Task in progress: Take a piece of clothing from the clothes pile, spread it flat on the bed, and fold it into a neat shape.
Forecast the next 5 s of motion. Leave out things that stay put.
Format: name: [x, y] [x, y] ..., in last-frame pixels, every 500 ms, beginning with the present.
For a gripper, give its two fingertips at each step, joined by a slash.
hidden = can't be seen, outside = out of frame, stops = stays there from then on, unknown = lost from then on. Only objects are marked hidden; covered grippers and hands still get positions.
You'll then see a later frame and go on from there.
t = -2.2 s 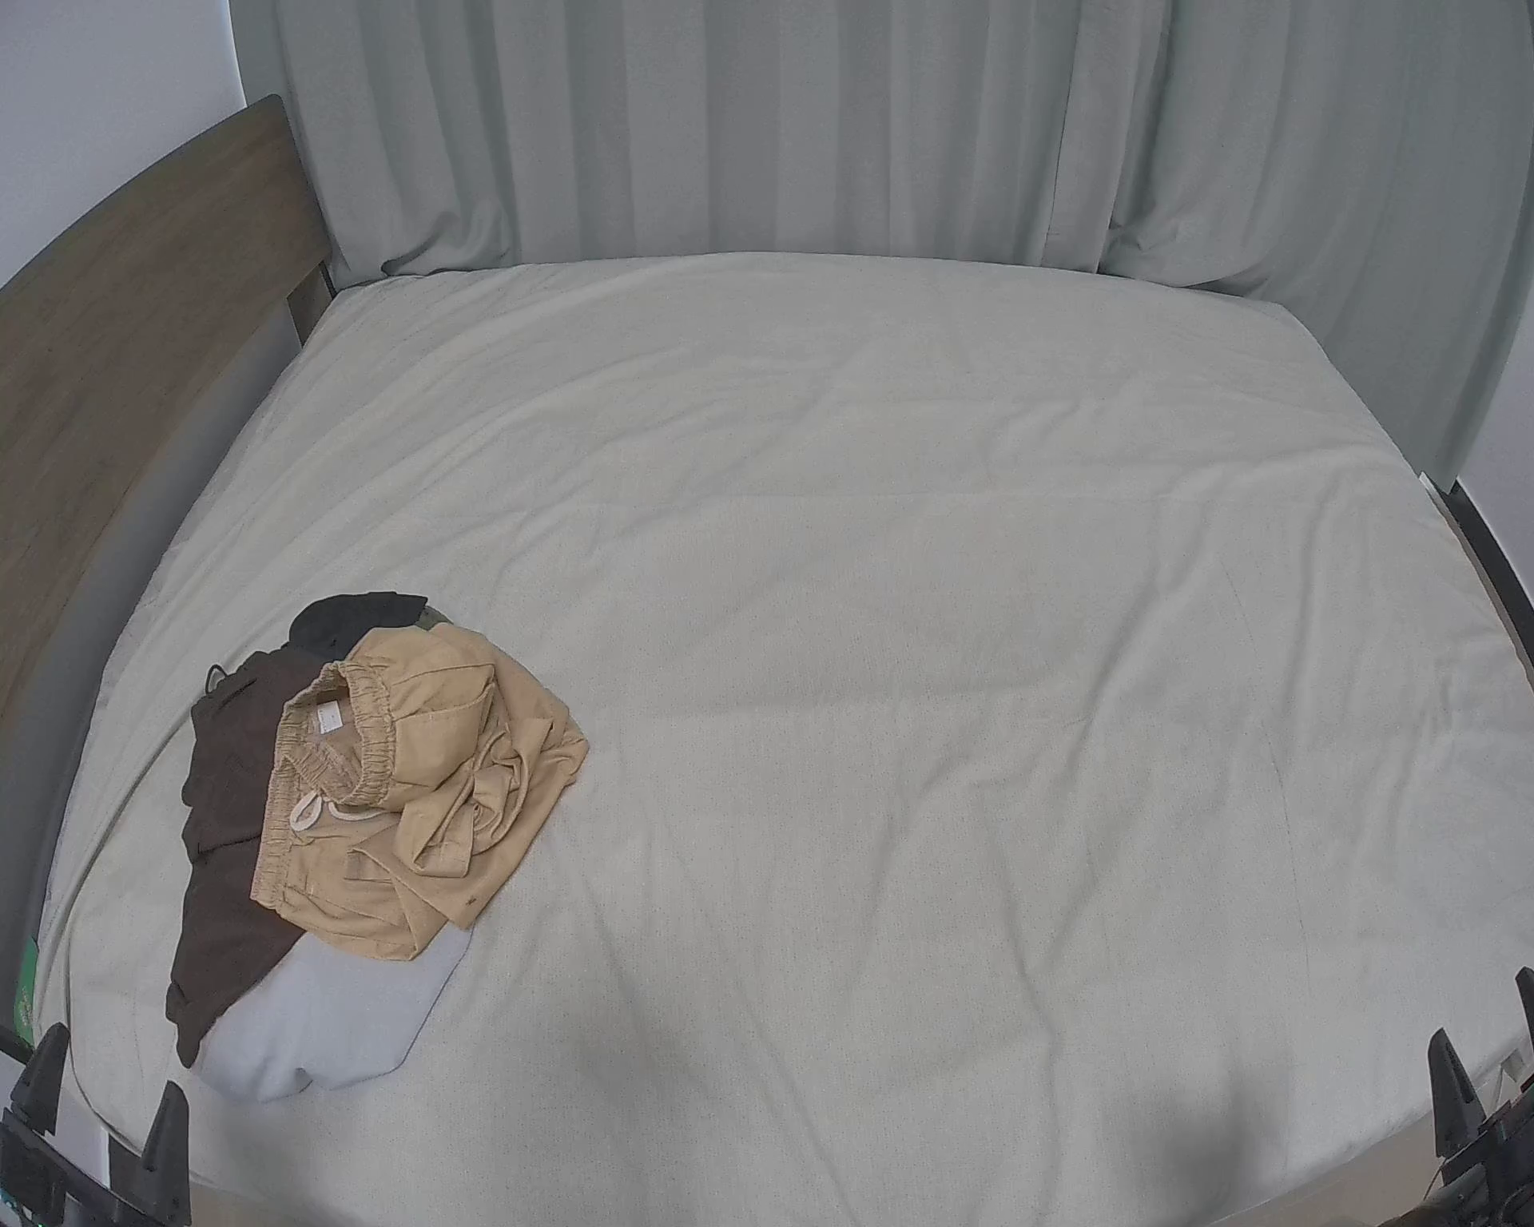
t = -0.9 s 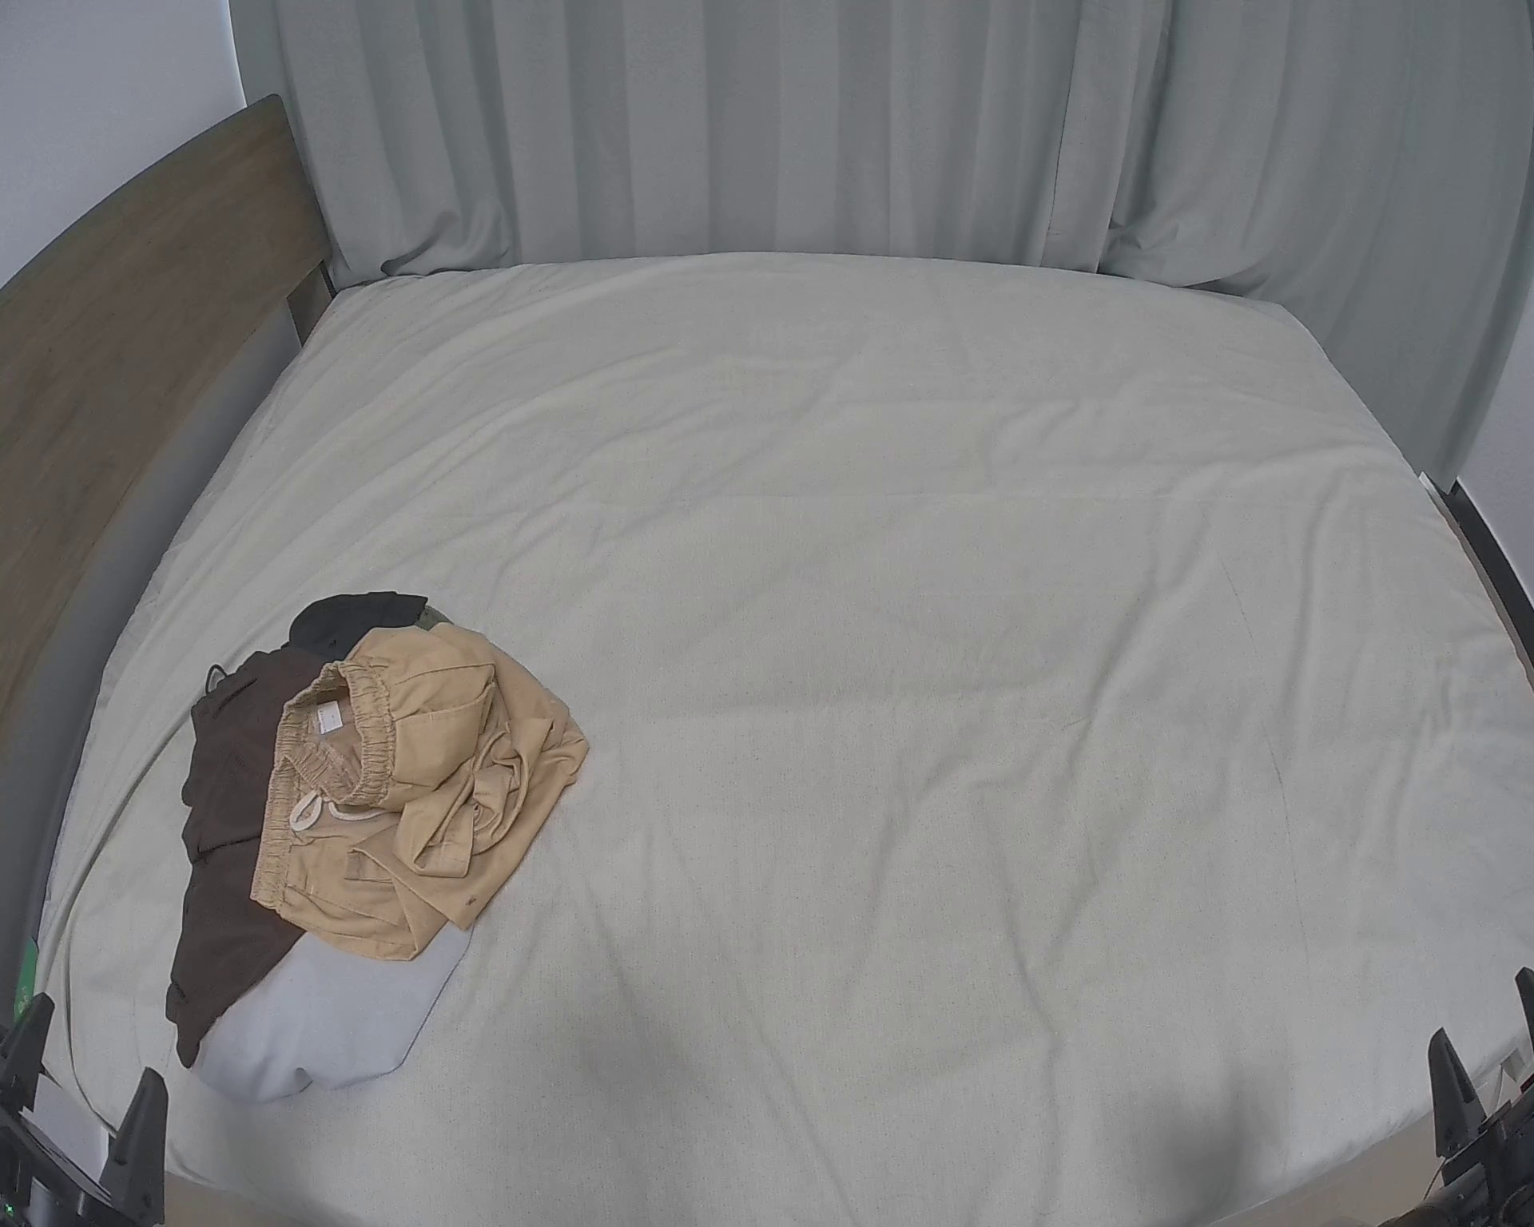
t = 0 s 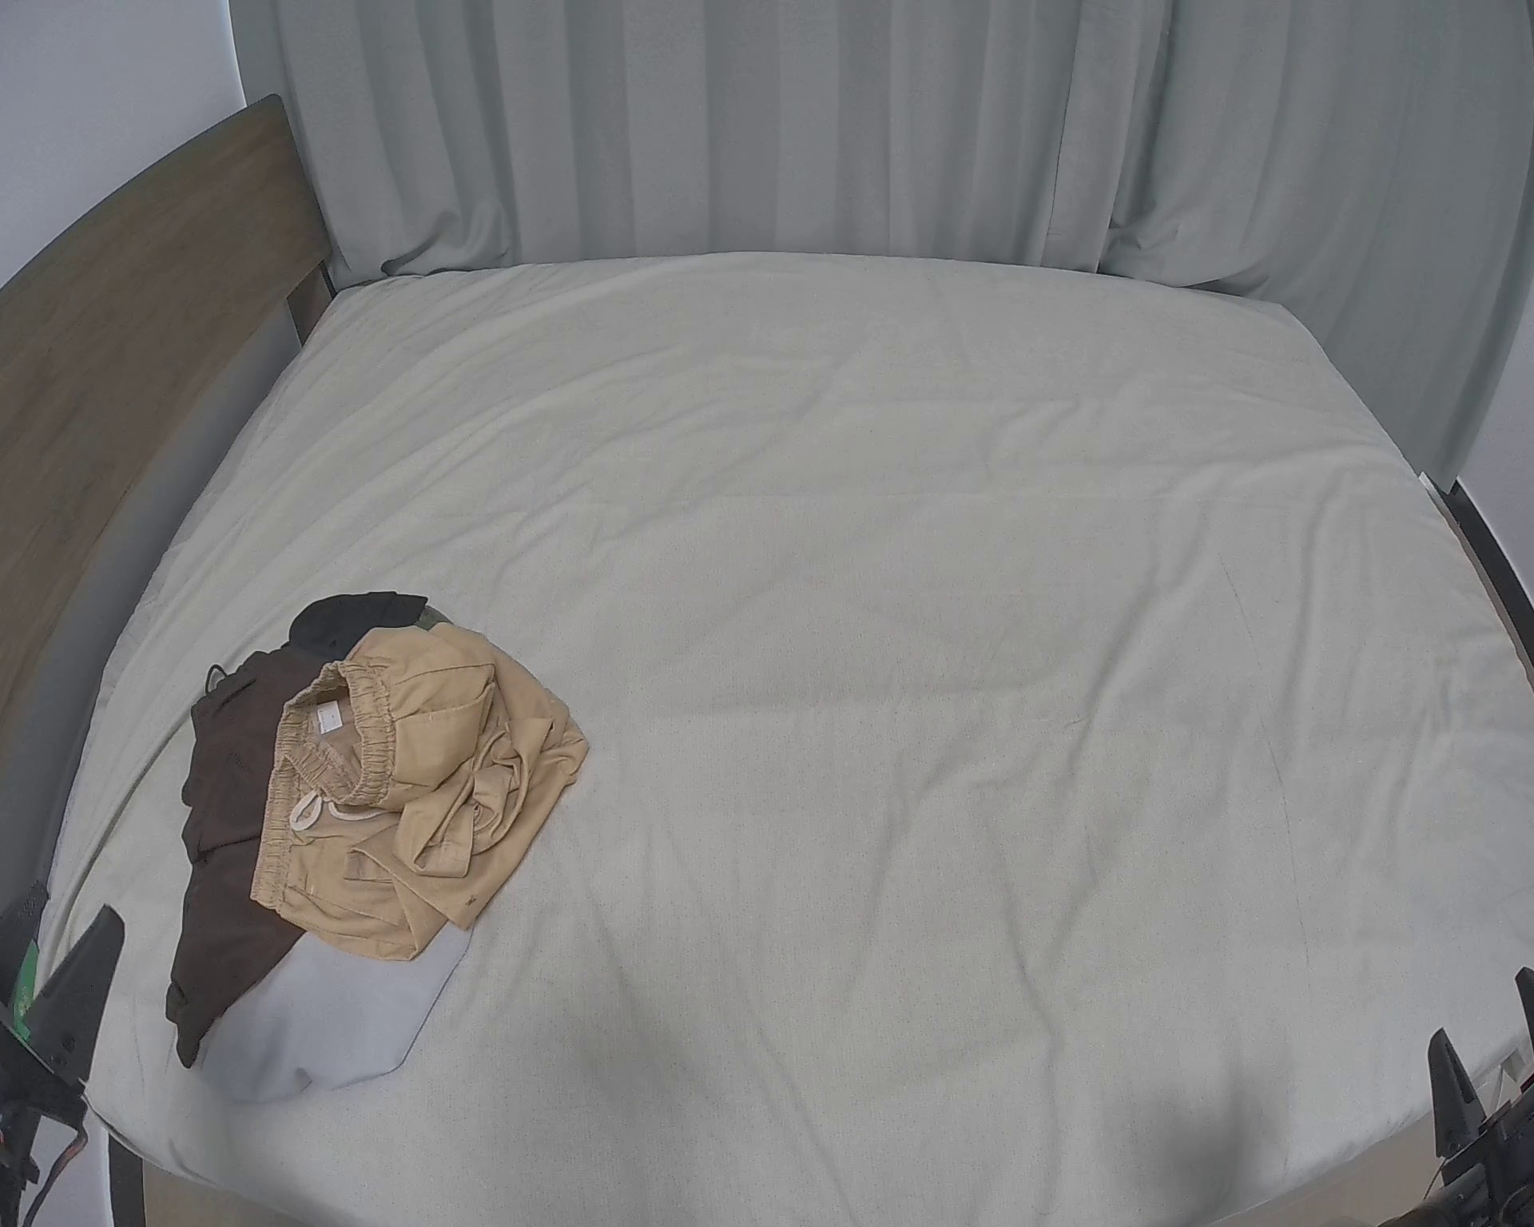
robot's left gripper: [46, 890]/[115, 917] [97, 855]/[176, 858] [149, 808]/[236, 794] [210, 796]/[290, 781] [255, 754]/[331, 736] [296, 748]/[370, 729] [345, 727]/[419, 713] [375, 719]/[447, 704] [409, 710]/[417, 709] [408, 717]/[412, 717] [408, 725]/[412, 725]

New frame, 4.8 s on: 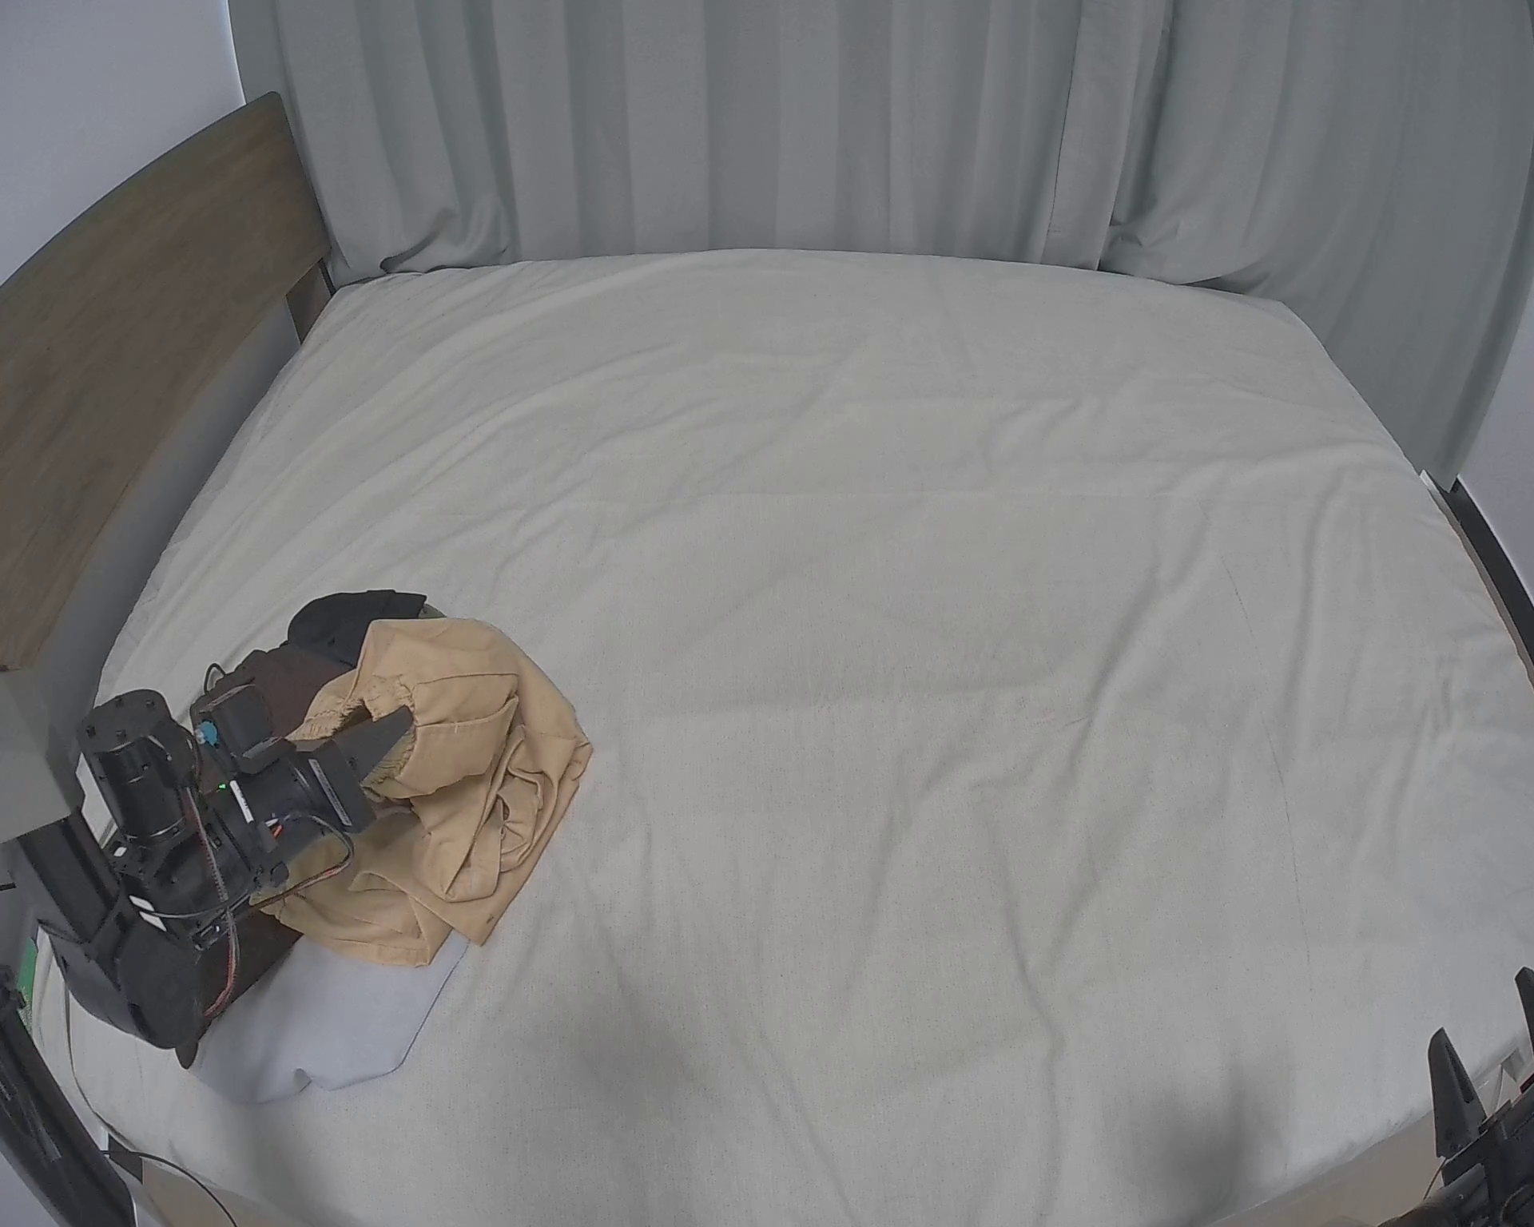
tan drawstring shorts: [429, 788] [448, 797] [470, 805] [499, 815] [518, 786] [563, 738] [654, 708] [926, 747] [1198, 787] [1112, 849] [931, 879]
robot's left gripper: [407, 720]/[411, 719] [411, 737]/[415, 738] [431, 753]/[436, 755] [487, 751]/[491, 752] [456, 576]/[458, 571] [425, 424]/[424, 416] [431, 438]/[430, 429] [770, 525]/[774, 518] [1430, 402]/[1439, 393] [1176, 427]/[1183, 420] [746, 687]/[751, 685]

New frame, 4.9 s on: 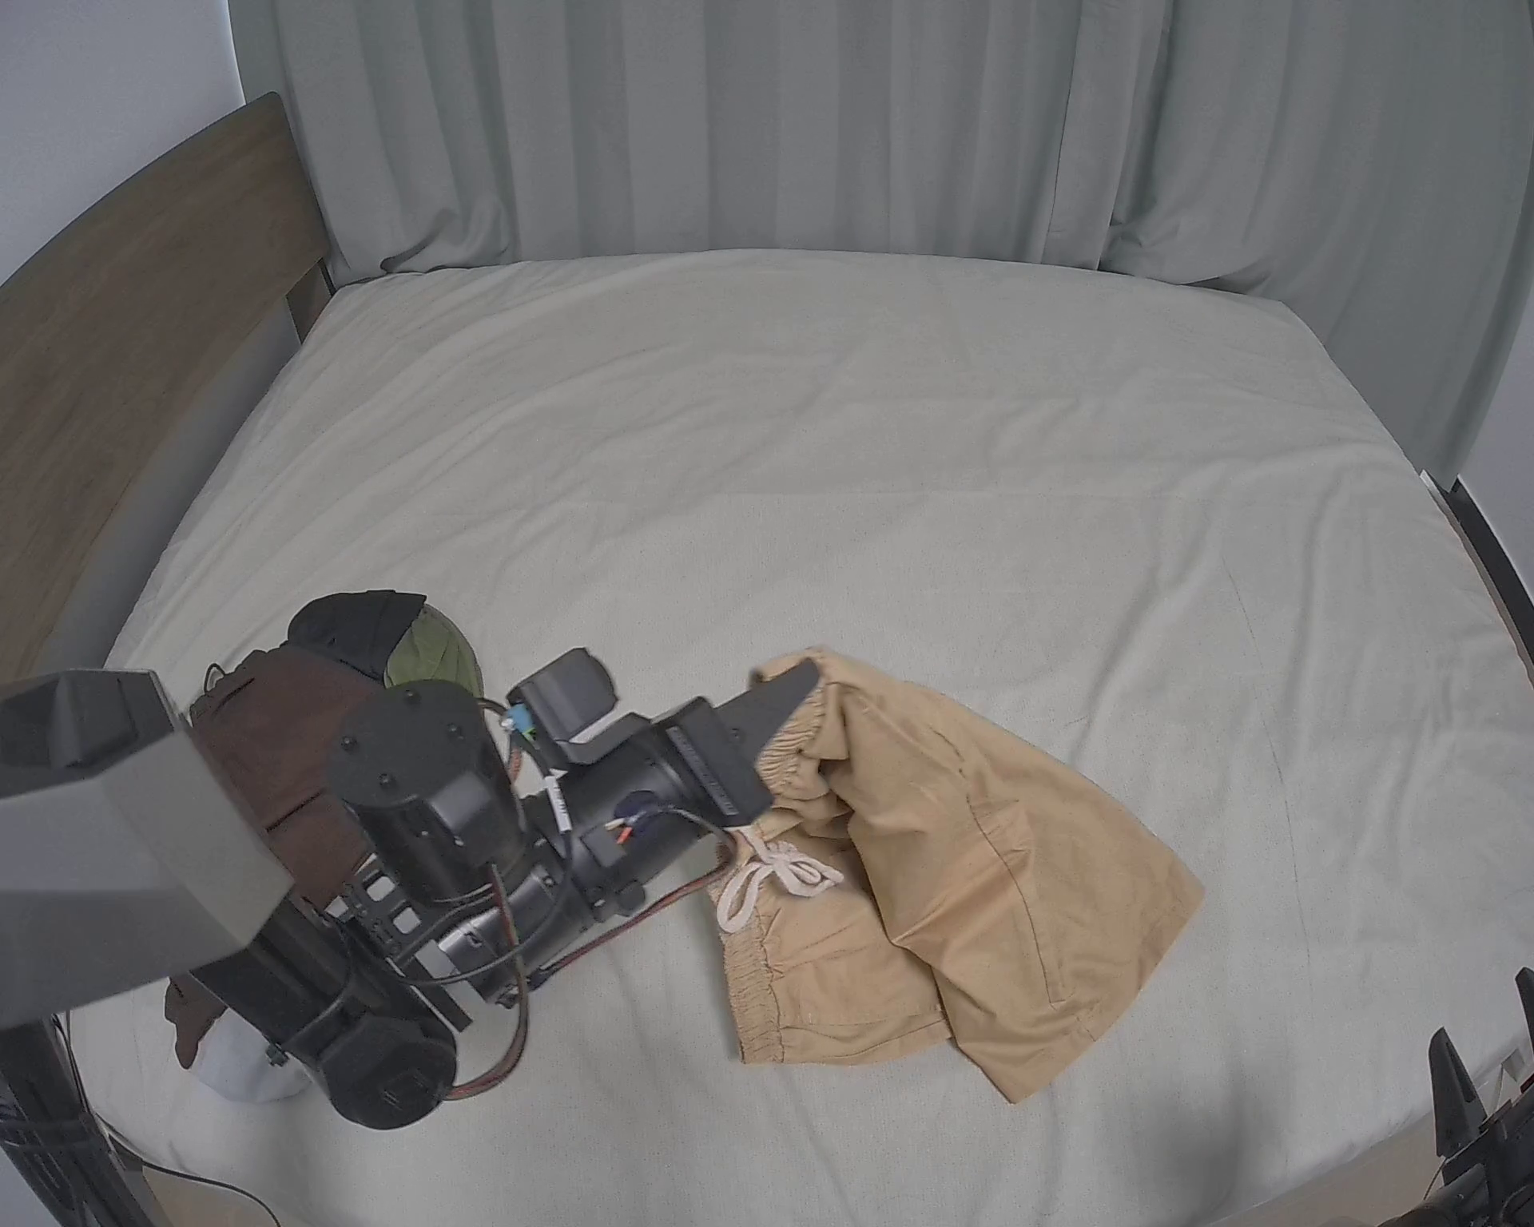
tan drawstring shorts: [940, 880] [899, 875] [872, 880] [872, 886] stops
robot's left gripper: [805, 677]/[810, 674] [624, 708]/[629, 706] [551, 740]/[556, 739] [547, 770]/[553, 770] stops
robot's right gripper: [1442, 1030]/[1522, 972] [1442, 1030]/[1522, 971] [1441, 1031]/[1522, 971] [1440, 1032]/[1522, 971] [1440, 1032]/[1522, 971] [1437, 1036]/[1521, 970] [1436, 1036]/[1521, 968] outside [1473, 891]/[1530, 796] [1359, 1015]/[1406, 876] [1286, 1043]/[1308, 898]

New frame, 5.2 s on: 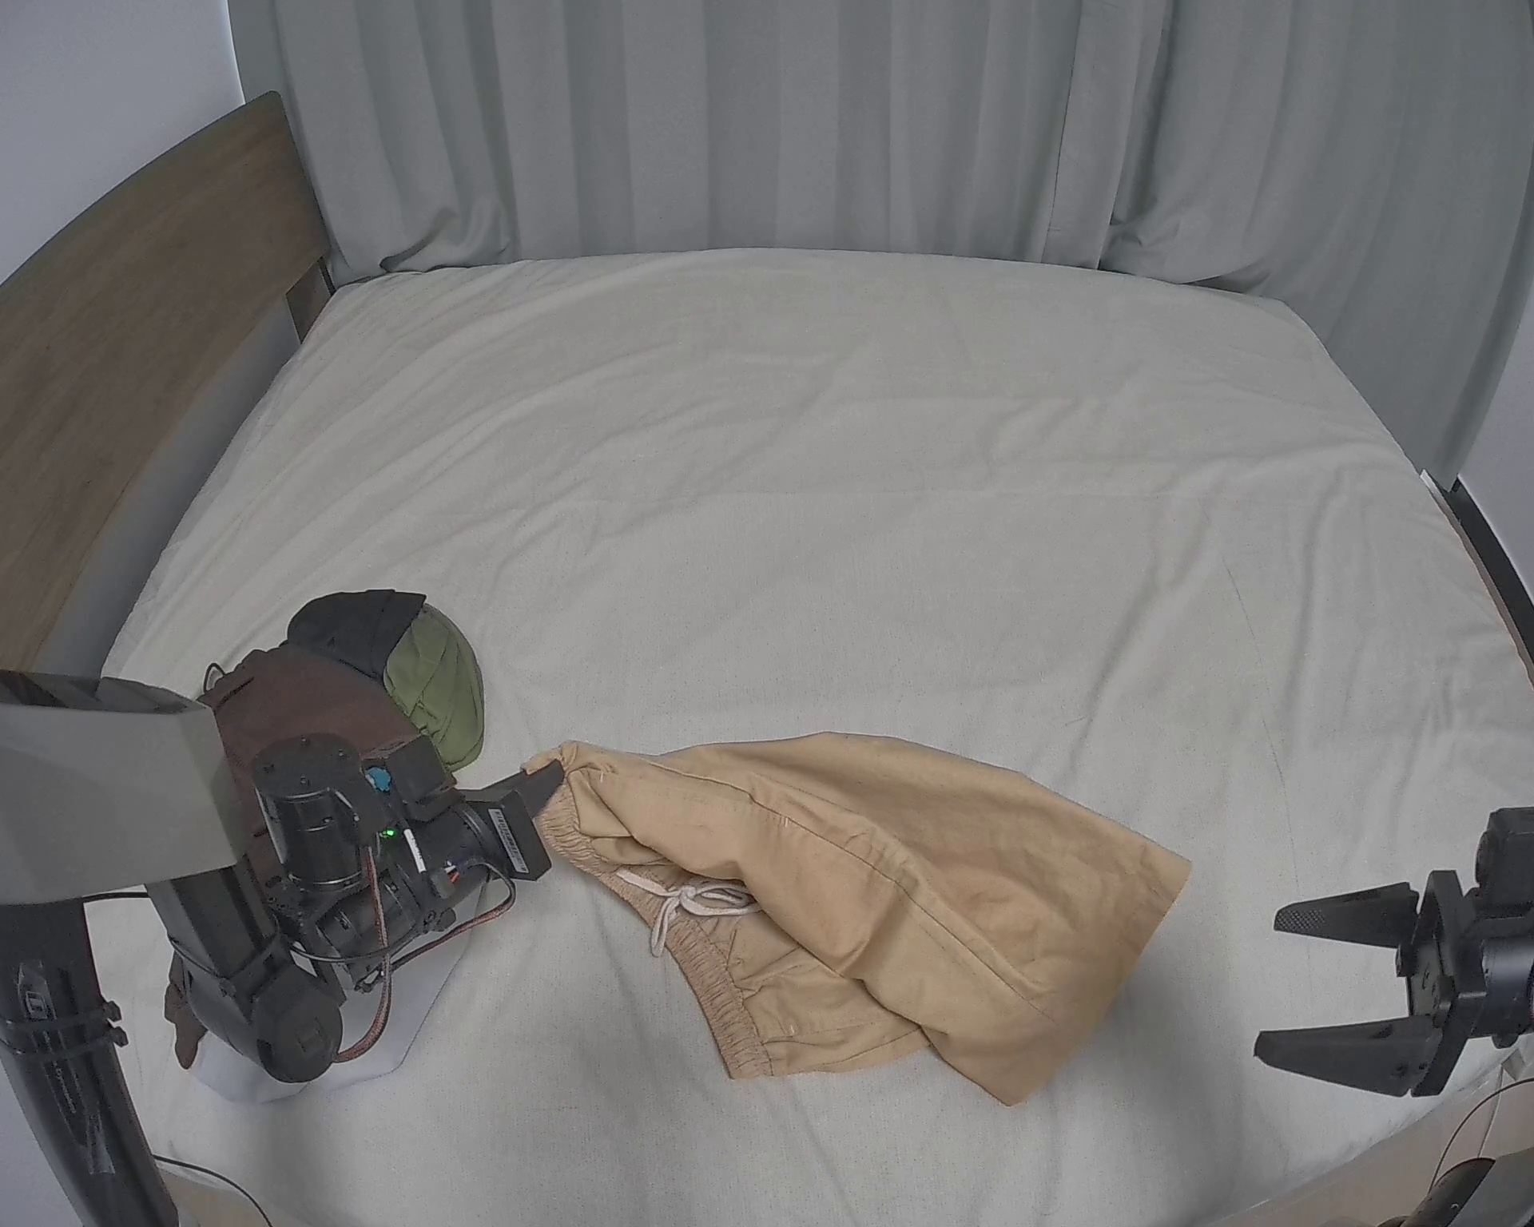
robot's right gripper: [1261, 1038]/[1282, 915] [1196, 1006]/[1226, 918] [1138, 996]/[1181, 925] [1090, 1009]/[1141, 946] [1063, 1026]/[1119, 975] [1052, 1035]/[1111, 994] [1039, 1057]/[1099, 1020] [1029, 1062]/[1090, 1031] [1029, 1012]/[1086, 987] [1059, 988]/[1063, 986] [1111, 852]/[1113, 852]

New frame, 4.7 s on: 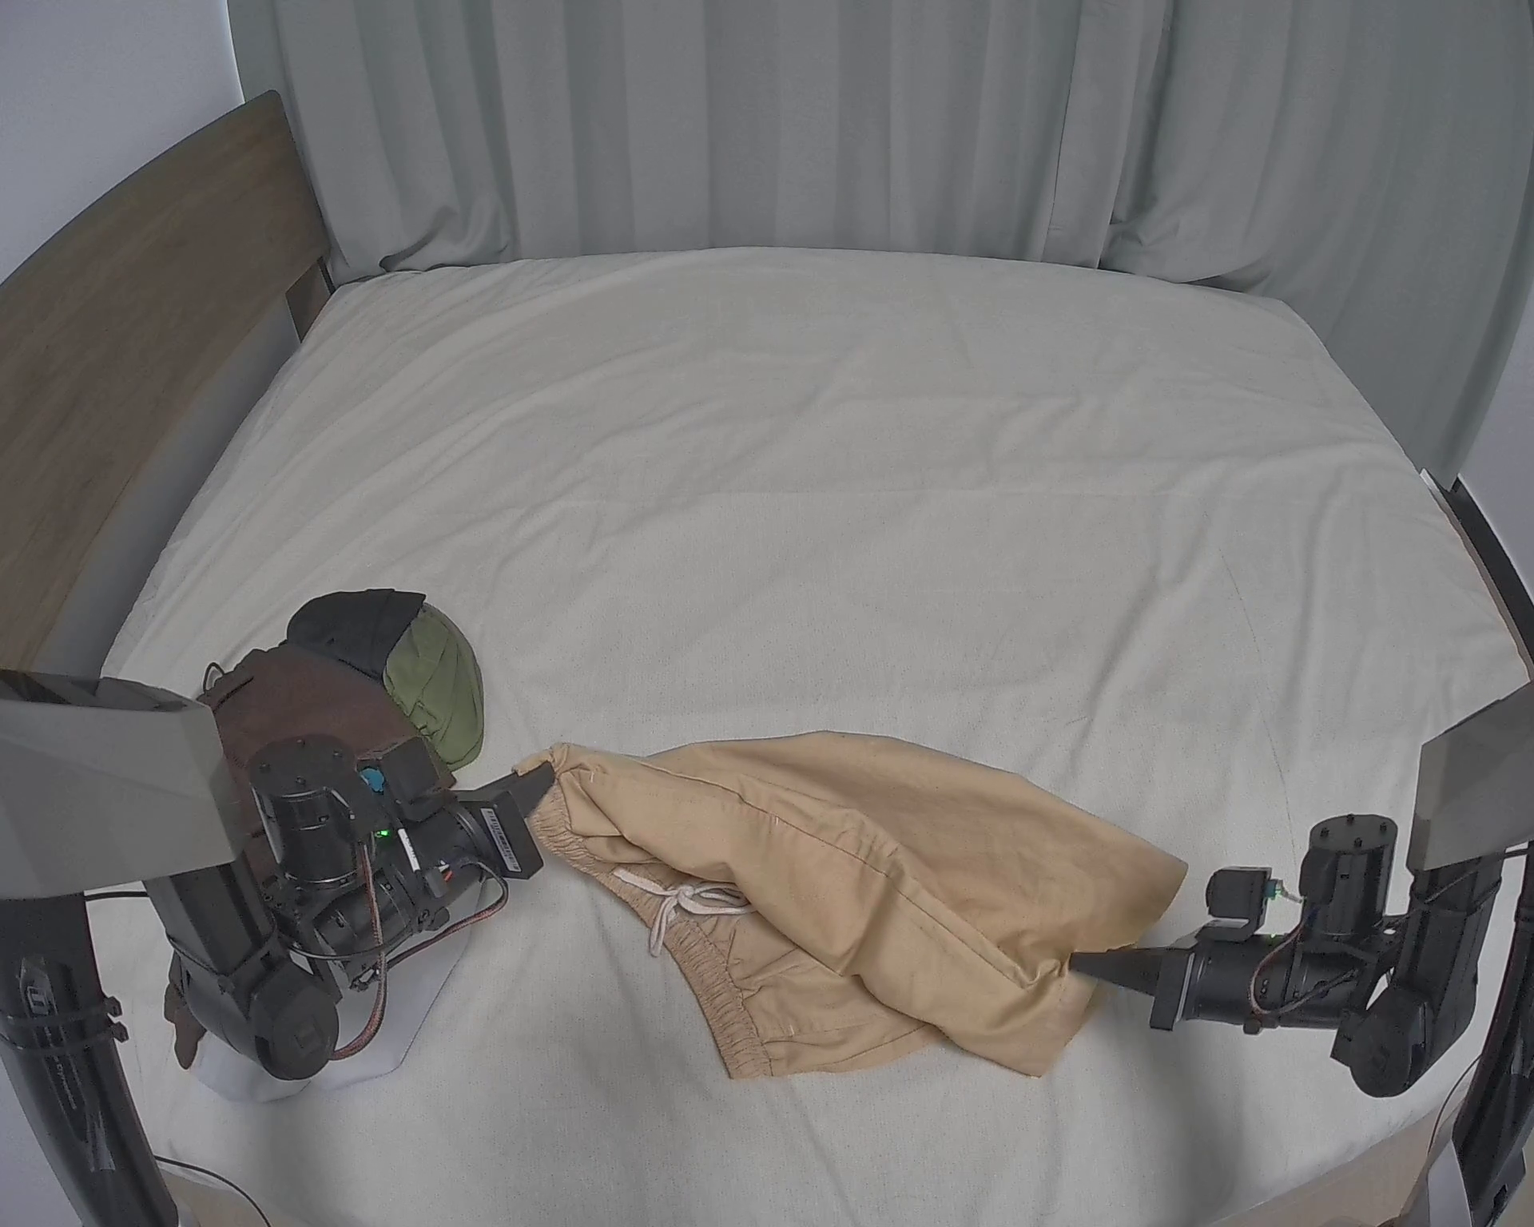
robot's right gripper: [1074, 954]/[1077, 953] [1133, 804]/[1136, 804] [1128, 828]/[1130, 829] [1079, 976]/[1123, 954] [1052, 1022]/[1108, 997] [1030, 1054]/[1090, 1029] [1010, 1030]/[1070, 1009] [1043, 987]/[1047, 986] [1085, 839]/[1087, 840] [1065, 837]/[1084, 842] [1016, 853]/[1067, 861]

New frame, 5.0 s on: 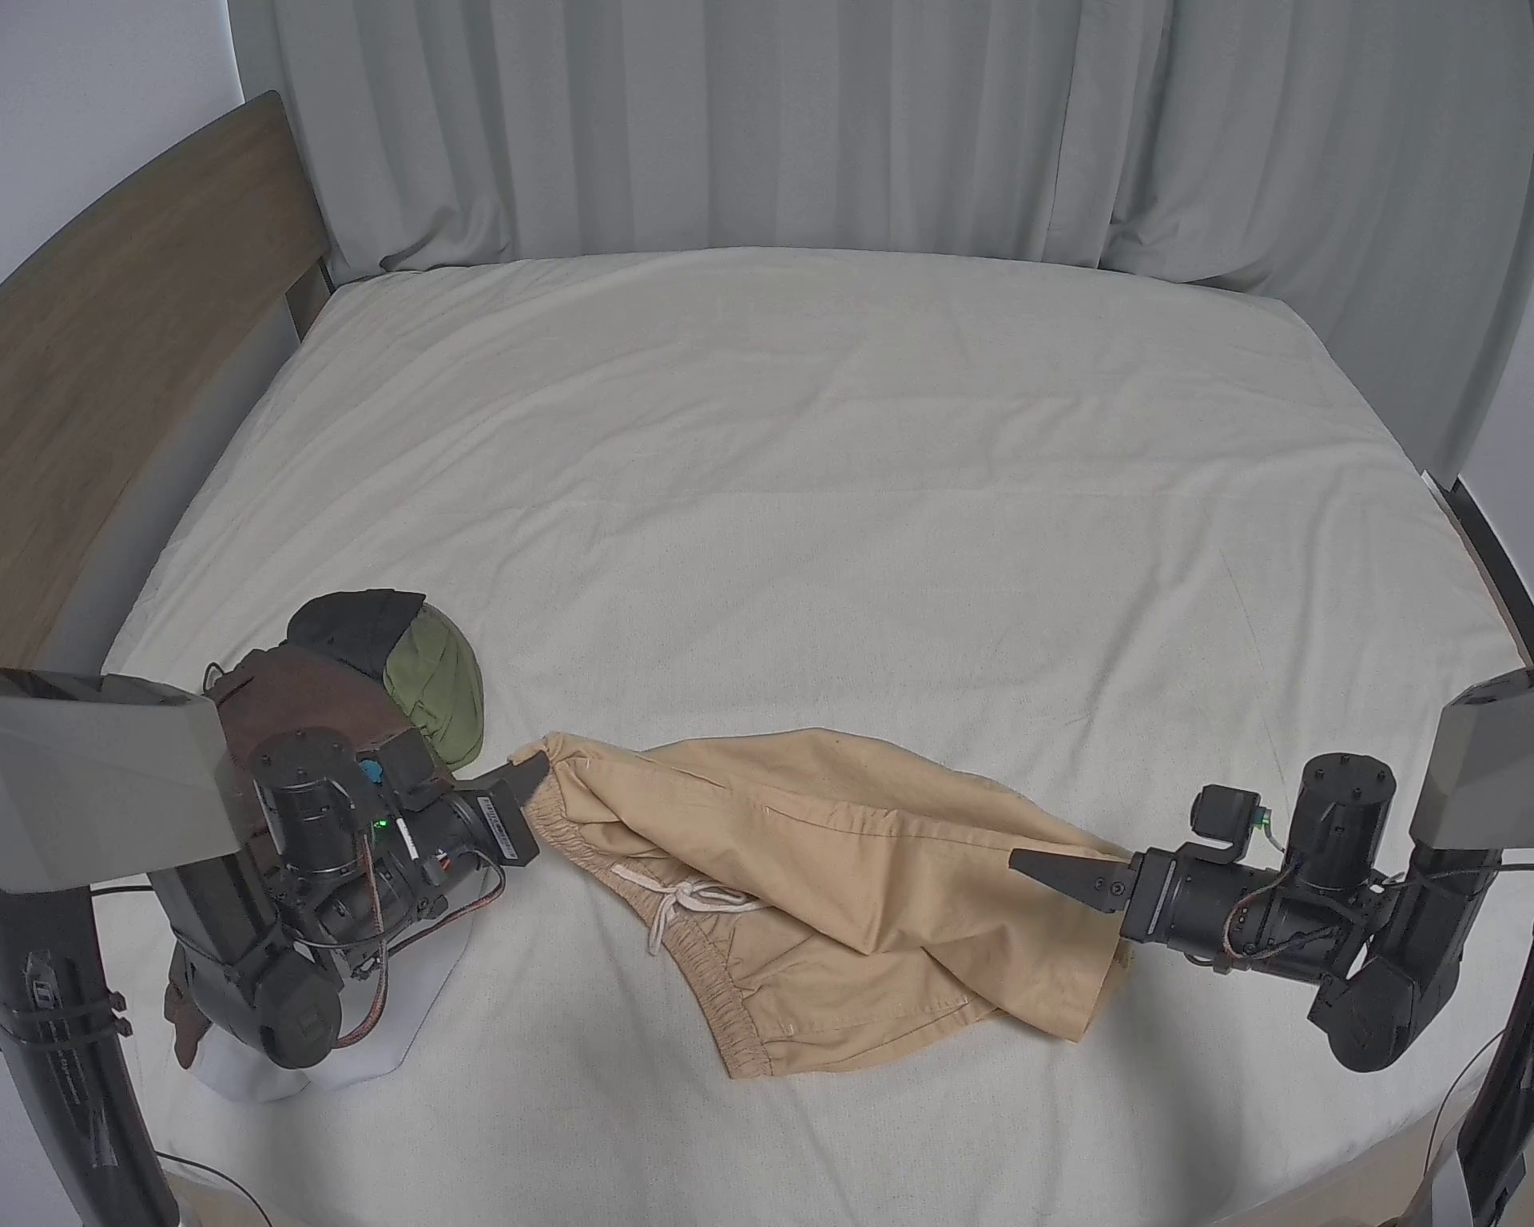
tan drawstring shorts: [841, 882] [841, 880] [834, 876] [820, 868] [799, 848] [779, 836] [756, 822] [755, 810] [763, 796] [771, 786] [780, 776]
robot's left gripper: [540, 763]/[545, 763] [540, 762]/[545, 762] [540, 753]/[545, 752] [513, 713]/[518, 713] [493, 666]/[498, 666] [476, 642]/[481, 642] [435, 605]/[439, 605] [419, 587]/[423, 587] [425, 602]/[429, 602] stops
robot's right gripper: [1016, 853]/[1067, 861] [1020, 844]/[1056, 850] [1039, 831]/[1042, 831] [1038, 825]/[1041, 824] [1041, 781]/[1044, 780] [1033, 768]/[1036, 766] [1034, 755]/[1037, 753] [1053, 697]/[1055, 695] [1089, 638]/[1091, 637] [1123, 620]/[1125, 619] [1145, 613]/[1147, 613]

